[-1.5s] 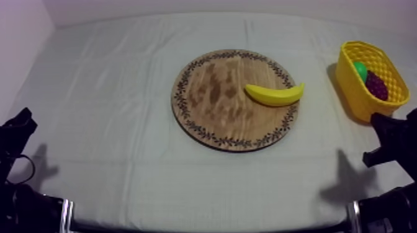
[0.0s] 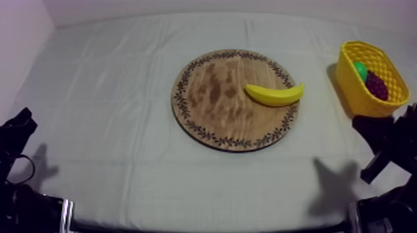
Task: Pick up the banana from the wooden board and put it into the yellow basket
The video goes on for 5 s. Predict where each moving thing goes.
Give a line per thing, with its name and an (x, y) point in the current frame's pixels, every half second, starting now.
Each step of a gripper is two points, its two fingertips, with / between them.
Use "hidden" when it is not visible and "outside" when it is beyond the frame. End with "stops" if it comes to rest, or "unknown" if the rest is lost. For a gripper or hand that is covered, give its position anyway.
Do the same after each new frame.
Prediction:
yellow banana: (274, 96) (274, 96) (274, 96) (274, 96) (274, 96) (274, 96) (274, 96) (274, 96) (274, 97) (274, 92) (279, 70)
robot's right gripper: (357, 118)/(357, 118) (360, 70)/(360, 70) (334, 26)/(334, 25) (318, 26)/(318, 26) (316, 38)/(320, 8) (302, 75)/(306, 34) (283, 104)/(288, 68) (279, 113)/(285, 80) (275, 114)/(280, 87) (272, 106)/(275, 92) (274, 76)/(278, 62)

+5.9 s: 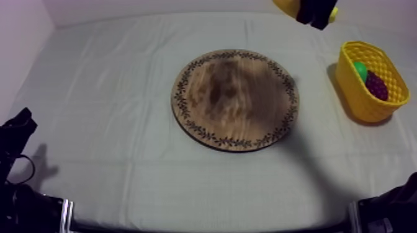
yellow banana: (302, 9) (345, 16) (390, 24) (412, 36) (406, 50) (392, 63) (378, 76) (371, 82) stops
robot's right gripper: (298, 16)/(305, 2) (331, 16)/(342, 6) (381, 18)/(393, 13) (409, 29)/outside (395, 57)/(406, 55) (377, 76)/(389, 74) (363, 82)/(390, 76) (376, 72)/(403, 67) (400, 69)/(415, 65) (404, 76)/(408, 75) (393, 93)/(393, 93)

